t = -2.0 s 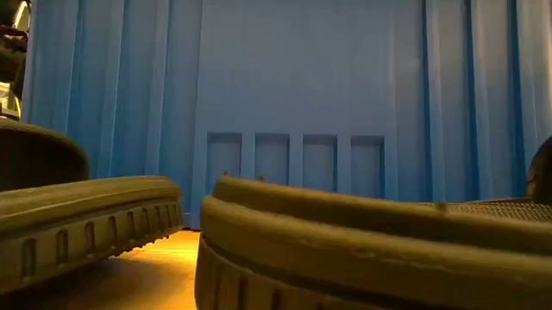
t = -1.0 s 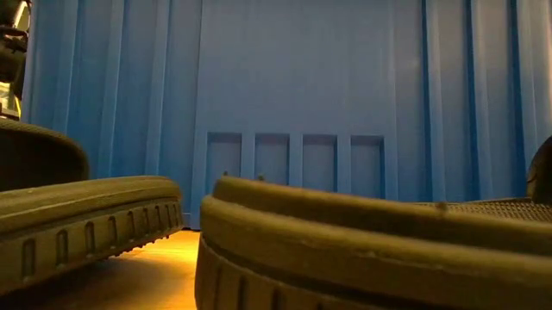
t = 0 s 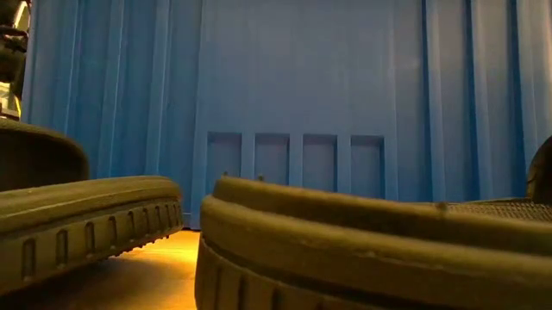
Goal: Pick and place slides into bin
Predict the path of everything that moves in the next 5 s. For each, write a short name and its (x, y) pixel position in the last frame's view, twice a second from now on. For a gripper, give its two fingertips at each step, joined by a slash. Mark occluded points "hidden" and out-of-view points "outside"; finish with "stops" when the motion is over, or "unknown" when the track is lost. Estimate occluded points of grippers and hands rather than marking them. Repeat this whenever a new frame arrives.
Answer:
left gripper: (24, 103)/(36, 96) (31, 102)/(43, 95) (47, 73)/(65, 69) outside outside outside outside outside outside outside outside

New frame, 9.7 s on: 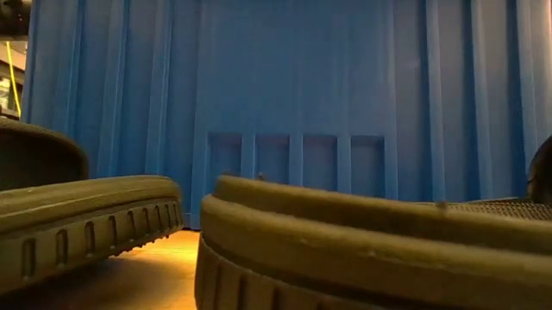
blue plastic bin: (293, 103) (299, 103) (312, 102) (341, 101) stops

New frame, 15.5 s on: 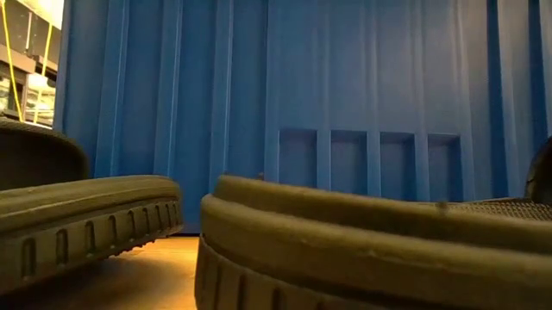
blue plastic bin: (341, 98) (341, 98) (341, 98) (341, 98) (341, 98) (341, 98) (341, 98) (341, 98) (341, 98) (349, 98) (361, 97)
left gripper: outside outside outside (42, 56)/(47, 56) (20, 70)/(25, 69) (0, 94)/(3, 91) (2, 120)/(7, 117) (9, 144)/(18, 143) (22, 171)/(33, 169) (41, 172)/(52, 170) (56, 159)/(69, 157)

